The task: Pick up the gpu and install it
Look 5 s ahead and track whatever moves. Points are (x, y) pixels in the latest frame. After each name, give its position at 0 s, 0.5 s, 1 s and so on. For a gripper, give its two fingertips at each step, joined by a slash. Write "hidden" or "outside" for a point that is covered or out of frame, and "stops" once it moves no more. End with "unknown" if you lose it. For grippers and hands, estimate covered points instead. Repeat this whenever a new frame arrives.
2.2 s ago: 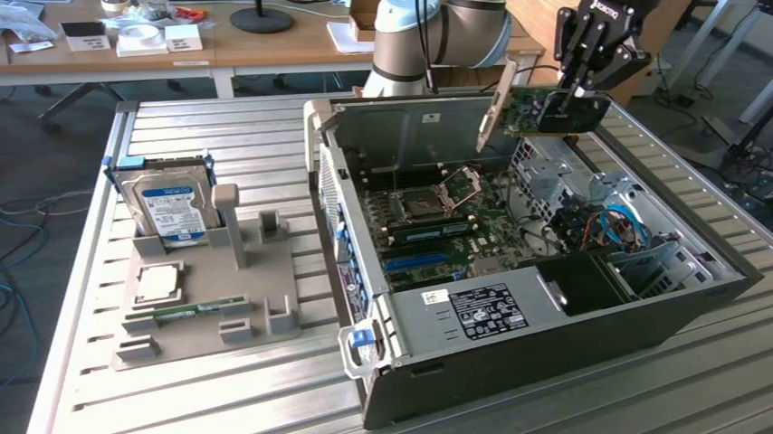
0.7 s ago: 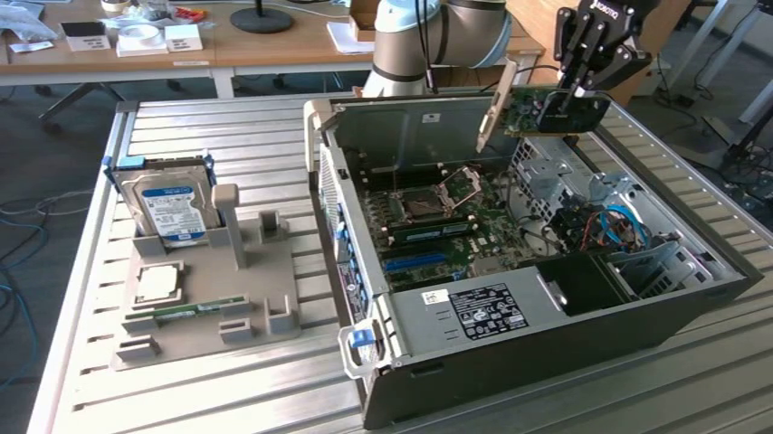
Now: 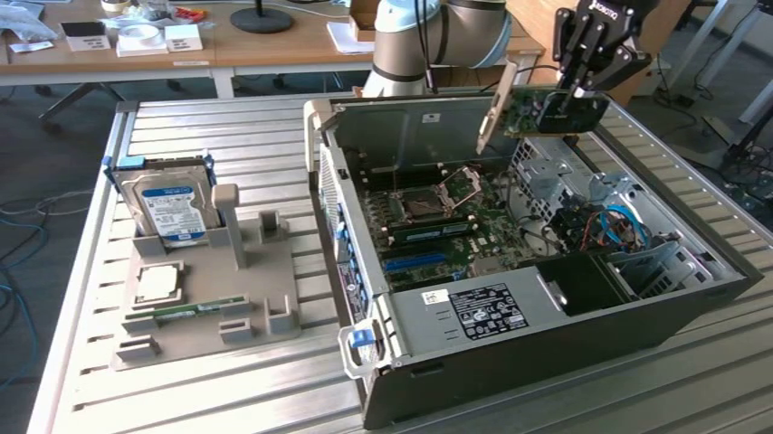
graphics card: (545, 110) (543, 111) (541, 111) (540, 112) (537, 115) (534, 117) (531, 119) (528, 120) (525, 122) stops
gripper: (559, 103)/(567, 110) (558, 104)/(565, 111) (555, 104)/(563, 112) (555, 105)/(563, 113) (553, 107)/(560, 115) (548, 110)/(555, 118) (544, 111)/(551, 119) (543, 112)/(550, 119) (539, 114)/(546, 122) stops

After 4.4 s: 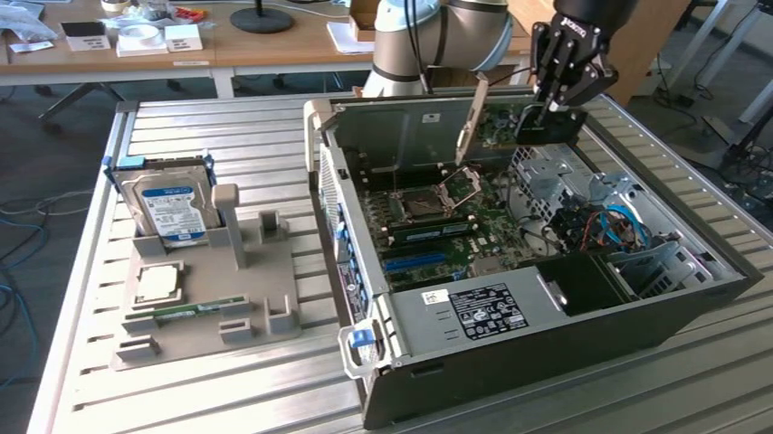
graphics card: (523, 123) (522, 123) (521, 124) (520, 124) (519, 124) (517, 126) (515, 127) (513, 128) (512, 129) stops
gripper: (537, 115)/(543, 123) (535, 116)/(541, 124) (534, 116)/(541, 124) (534, 117)/(540, 124) (533, 117)/(540, 125) (531, 118)/(537, 126) (529, 119)/(536, 127) (528, 120)/(534, 128) (526, 120)/(533, 128) (522, 121)/(528, 129) (517, 122)/(523, 130)

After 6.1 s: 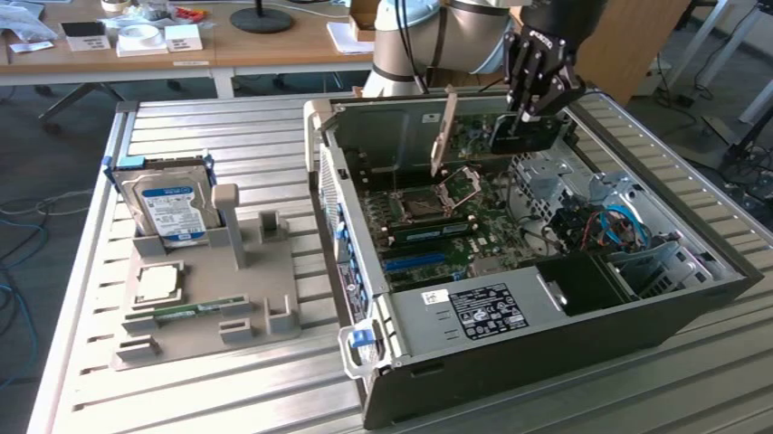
graphics card: (499, 134) (498, 135) (497, 136) (496, 137) (495, 138) (494, 138) (492, 141) (490, 143) (488, 145) stops
gripper: (511, 125)/(518, 133) (511, 127)/(517, 135) (511, 127)/(517, 135) (509, 128)/(515, 136) (508, 128)/(514, 137) (507, 128)/(514, 137) (506, 130)/(512, 138) (503, 134)/(510, 143) (502, 136)/(508, 145) stops

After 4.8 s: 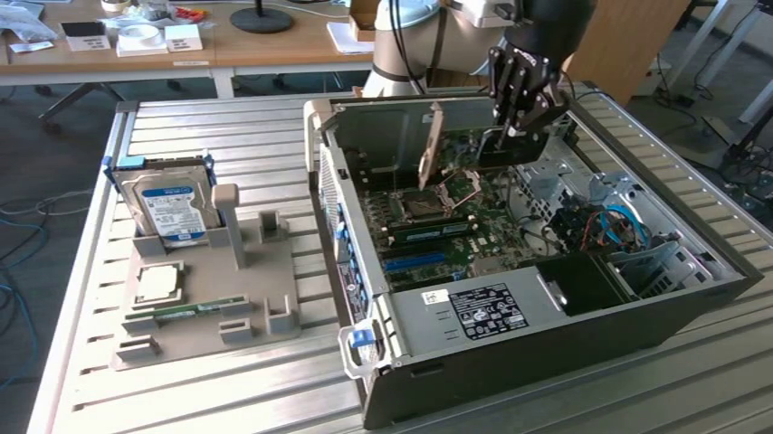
graphics card: (484, 148) (482, 150) (480, 156) (479, 164) (481, 166) (481, 168) (481, 169) stops
gripper: (498, 139)/(504, 148) (495, 141)/(502, 149) (494, 143)/(500, 152) (493, 157)/(500, 165) (494, 158)/(500, 167) stops

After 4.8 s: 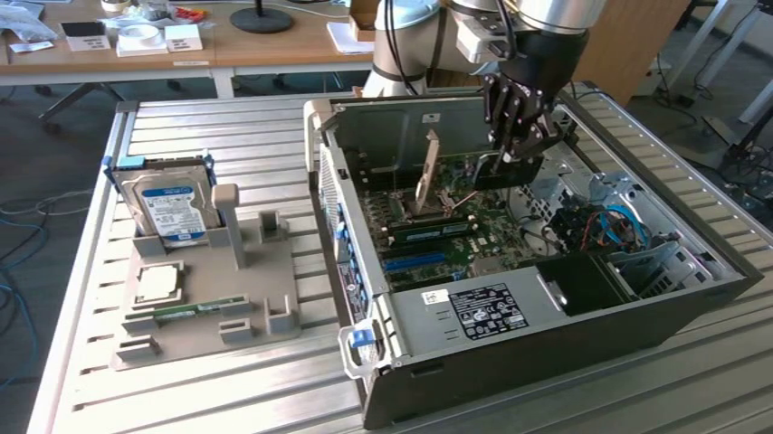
graphics card: (481, 172) (480, 176) (479, 180) (476, 184) (471, 188) (466, 193) (462, 197) (457, 201) (454, 203) stops
gripper: (494, 163)/(500, 172) (493, 166)/(499, 175) (492, 172)/(498, 181) (489, 177)/(495, 186) (484, 181)/(490, 190) (480, 184)/(486, 193) (475, 188)/(480, 198) (470, 192)/(476, 202) stops

